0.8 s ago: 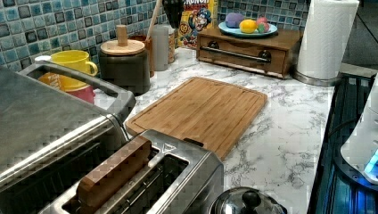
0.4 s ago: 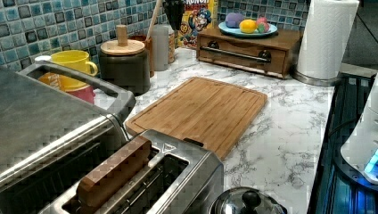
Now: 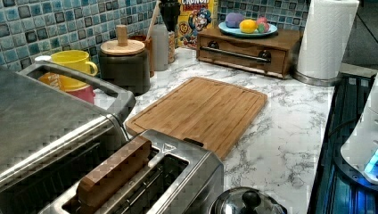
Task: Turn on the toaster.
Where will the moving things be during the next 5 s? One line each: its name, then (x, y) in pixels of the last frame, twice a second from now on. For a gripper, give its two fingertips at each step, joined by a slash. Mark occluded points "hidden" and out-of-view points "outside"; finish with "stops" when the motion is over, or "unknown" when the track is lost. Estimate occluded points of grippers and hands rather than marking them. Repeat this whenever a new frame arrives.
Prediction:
brown toy bread slice: (116, 177) (116, 177) (116, 177) (116, 177) (116, 177) (116, 177) (116, 177) (116, 177) (116, 178) (116, 183) (116, 187)
black robot gripper: (171, 33)/(171, 31) (156, 53)/(155, 51) (155, 71)/(155, 68) (178, 85)/(177, 83) (195, 97)/(194, 94) (219, 116)/(218, 112) (216, 131)/(215, 128) (201, 136)/(200, 133) (195, 141)/(195, 138) (194, 148)/(195, 145) (195, 153)/(195, 150)

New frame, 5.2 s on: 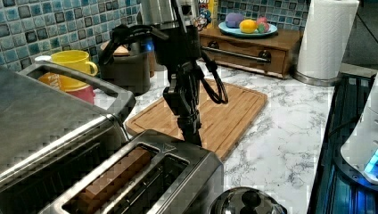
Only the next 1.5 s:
brown toy bread slice: (116, 189) (113, 198) stops
black robot gripper: (195, 155)/(196, 152) (188, 165)/(189, 161) stops

